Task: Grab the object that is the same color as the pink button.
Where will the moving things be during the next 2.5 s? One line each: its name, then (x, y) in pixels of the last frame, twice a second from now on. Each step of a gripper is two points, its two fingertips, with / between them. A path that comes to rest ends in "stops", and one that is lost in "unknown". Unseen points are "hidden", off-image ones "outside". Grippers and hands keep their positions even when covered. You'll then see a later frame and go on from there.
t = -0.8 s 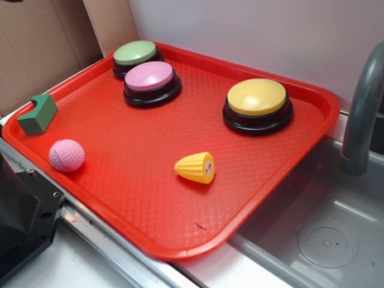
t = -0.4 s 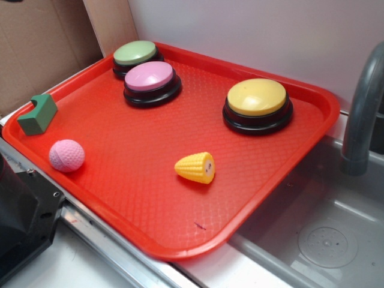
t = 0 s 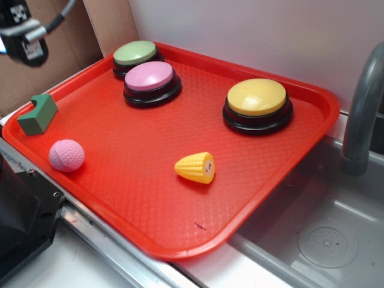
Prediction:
pink dimpled ball: (67, 156) (67, 156) (67, 147) (70, 123) (64, 82) (46, 15)
robot's right gripper: (13, 57)/(40, 64) (27, 111)/(52, 129) (54, 144)/(77, 164) (70, 159)/(88, 171) (60, 65)/(82, 74) outside/(59, 2)

